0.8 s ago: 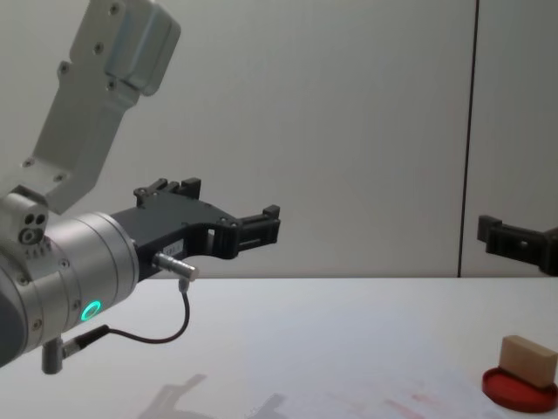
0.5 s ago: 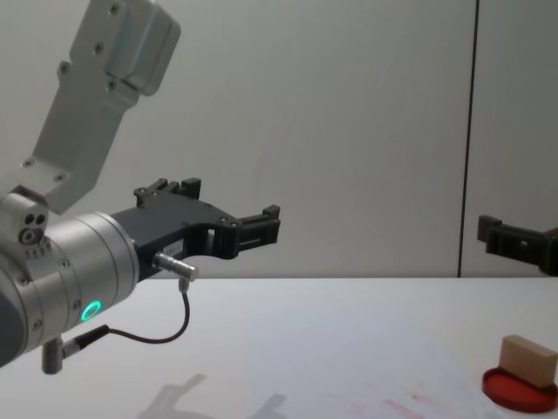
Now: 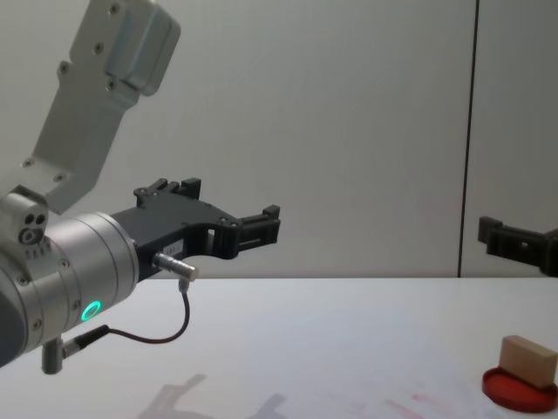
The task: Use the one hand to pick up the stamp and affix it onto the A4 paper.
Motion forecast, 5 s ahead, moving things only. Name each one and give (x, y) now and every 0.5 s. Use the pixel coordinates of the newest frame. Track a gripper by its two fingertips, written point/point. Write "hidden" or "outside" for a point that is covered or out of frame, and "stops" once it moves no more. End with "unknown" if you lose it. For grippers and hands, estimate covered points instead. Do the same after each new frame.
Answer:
tan rectangular stamp: (528, 361) (528, 361) (528, 361) (528, 361) (528, 361) (521, 348) (488, 318) (422, 306) (371, 332) (349, 373) (342, 401)
robot's right gripper: (480, 230)/outside (487, 269)/outside (496, 328)/outside (504, 359)/outside (517, 366)/(556, 353) (528, 354)/(543, 349) (494, 313)/(508, 308) (418, 297)/(431, 292) (367, 330)/(381, 323) (346, 374)/(360, 366) (343, 407)/(356, 398)

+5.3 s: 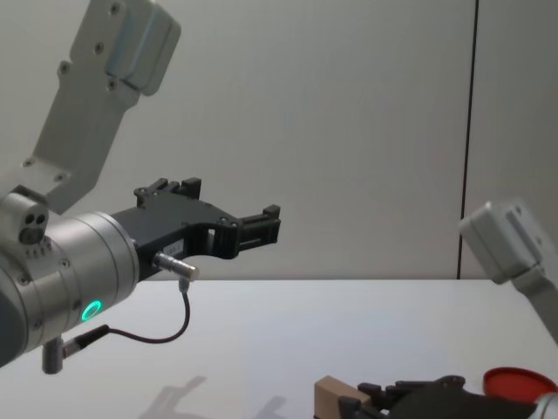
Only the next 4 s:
tan rectangular stamp: (341, 409) (344, 395) (370, 380) (431, 365) (491, 349) (527, 349) (527, 367) (529, 366) (531, 365)
robot's right gripper: (342, 413)/(356, 403) outside/(355, 410) (366, 340)/(380, 334) (445, 304)/(459, 298) (516, 326)/(530, 319) (533, 353)/(546, 346) (530, 371)/(543, 365) (516, 374)/(548, 358) (502, 322)/outside

